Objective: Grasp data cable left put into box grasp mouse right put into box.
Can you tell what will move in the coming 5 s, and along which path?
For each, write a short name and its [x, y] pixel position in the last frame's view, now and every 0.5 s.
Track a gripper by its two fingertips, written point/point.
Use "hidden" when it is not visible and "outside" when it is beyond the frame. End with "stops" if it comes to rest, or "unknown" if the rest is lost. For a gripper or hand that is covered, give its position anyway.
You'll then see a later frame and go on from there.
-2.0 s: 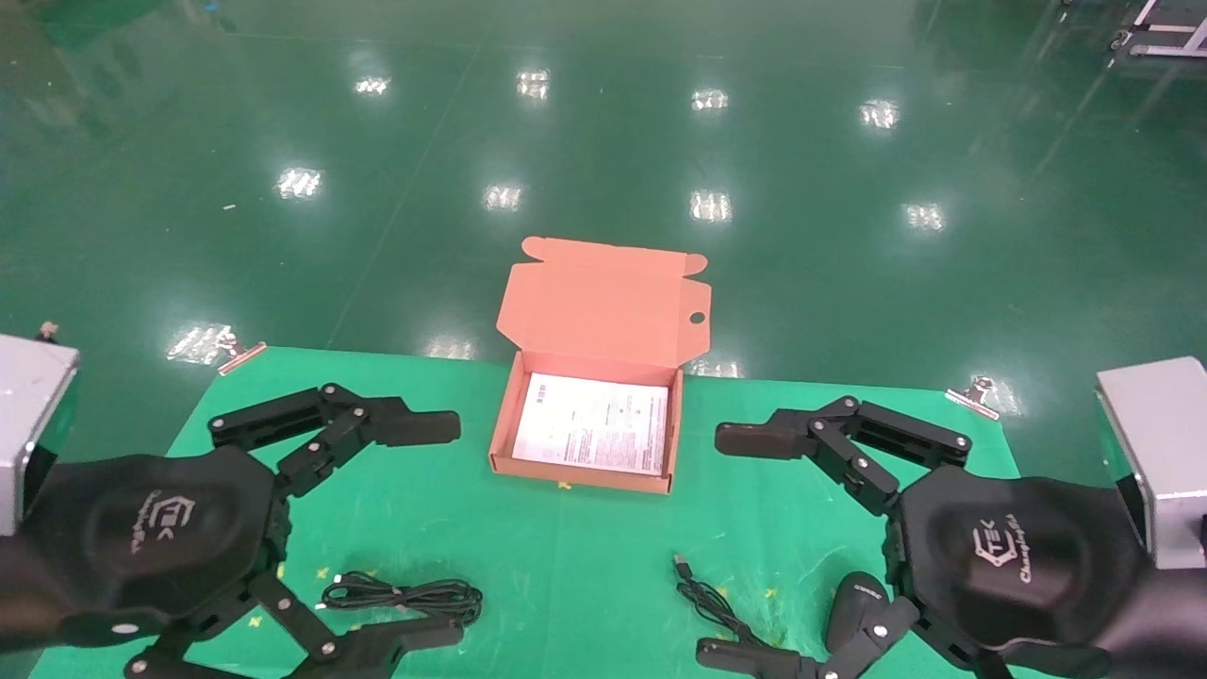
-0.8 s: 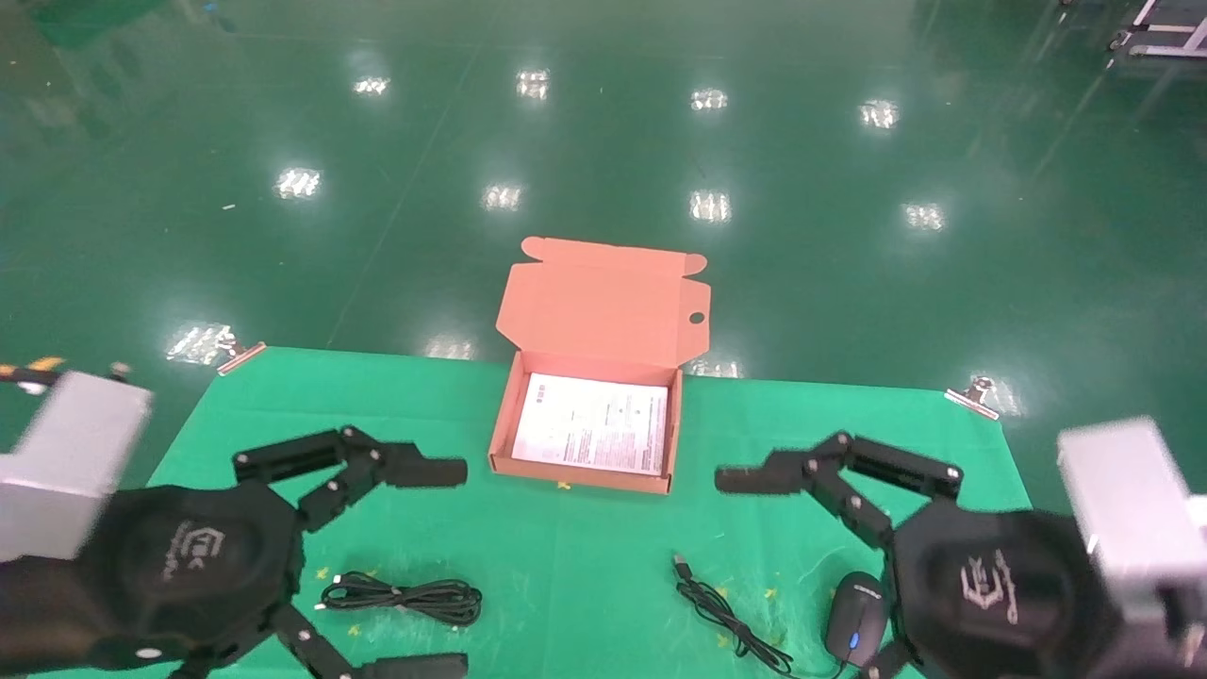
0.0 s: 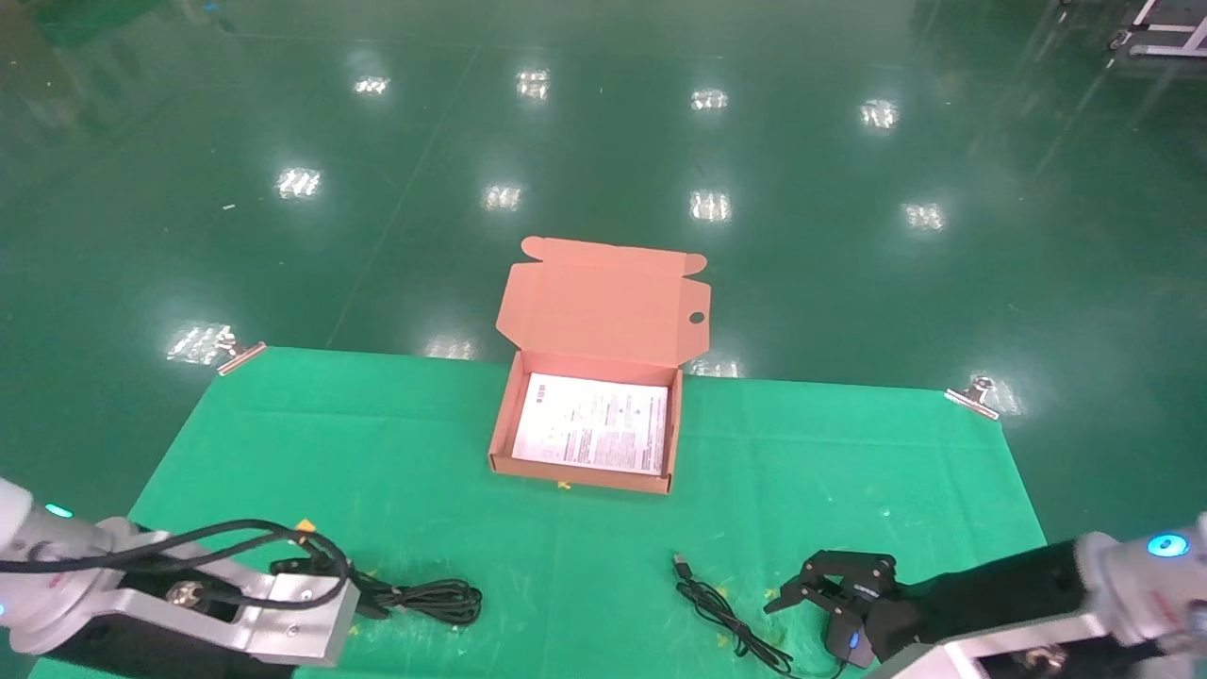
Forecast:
coiled black data cable: [402, 598] [402, 598] [402, 598] [402, 598] [402, 598] [402, 598] [402, 598] [402, 597] [402, 595] [408, 492] [427, 330]
black wired mouse: [856, 619] [856, 619] [856, 619] [856, 619] [856, 619] [856, 619] [856, 619] [856, 619] [856, 619] [826, 501] [725, 324]
robot's left gripper: outside/[380, 633] outside/[368, 601] [375, 668]/[384, 586] [384, 651]/[386, 576] [376, 644]/[378, 572] [373, 646]/[375, 575] [376, 640]/[377, 583] [380, 626]/[381, 598] [382, 612]/[382, 601] [387, 511]/[387, 501] [402, 347]/[402, 336]
robot's right gripper: outside/[778, 630] outside/[769, 616] outside/[747, 598] [748, 659]/[731, 580] [752, 660]/[737, 583] [758, 666]/[743, 591] [753, 657]/[741, 599] [746, 642]/[741, 614] [746, 617]/[745, 610] [781, 417]/[782, 413] [703, 209]/[704, 205]

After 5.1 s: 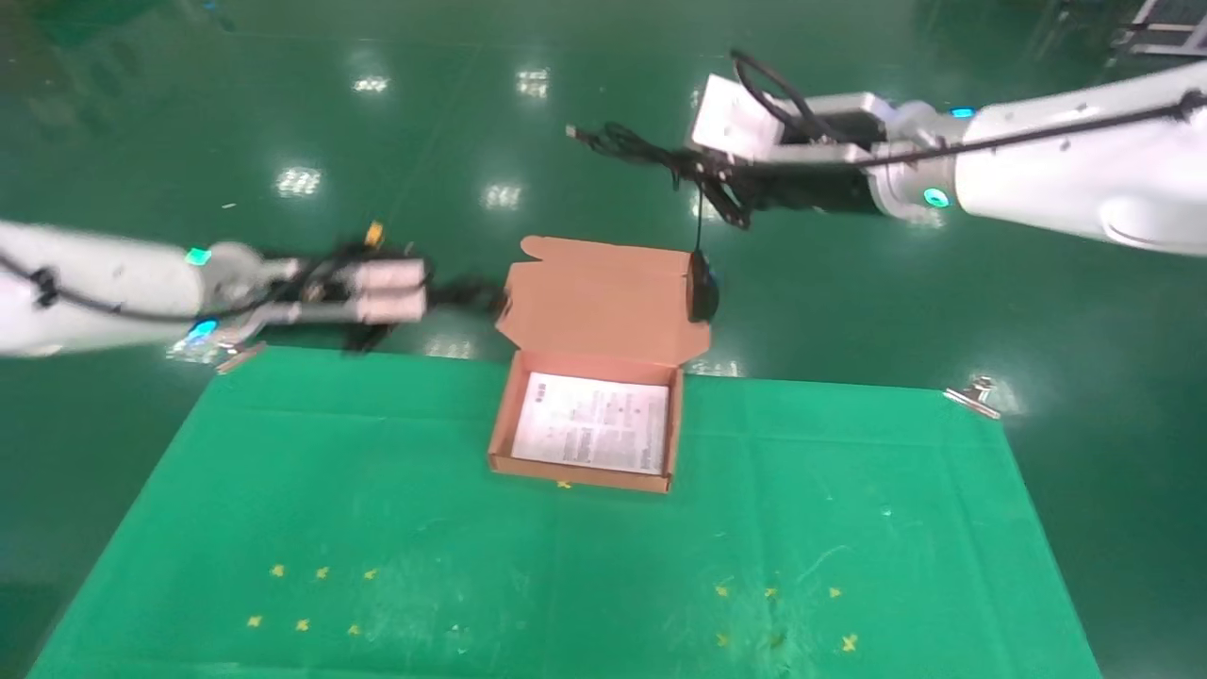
coiled black data cable: [432, 296] [405, 267] [378, 238] [332, 231] [323, 235] [323, 237] [323, 238] [399, 293] [518, 375] [580, 387] [581, 399]
black wired mouse: [702, 287] [651, 302] [601, 317] [570, 327] [549, 391] [551, 431] [566, 441] stops
robot's left gripper: [406, 315]/[406, 304] [402, 211]/[401, 200] [361, 230]/[359, 219] [295, 260]/[292, 249] [287, 263]/[284, 253] [285, 264]/[282, 254] [288, 267]/[285, 256] [389, 326]/[387, 317] [493, 382]/[492, 373] [549, 393]/[549, 384] [556, 397]/[556, 384]
robot's right gripper: [675, 184]/[676, 179] [578, 127]/[579, 121] [560, 169]/[561, 164] [548, 236]/[549, 232] [530, 317]/[530, 312] [565, 368]/[567, 365] [584, 374]/[586, 369] [644, 351]/[655, 333] [743, 345]/[769, 302] [770, 375]/[806, 316] [772, 377]/[811, 315]

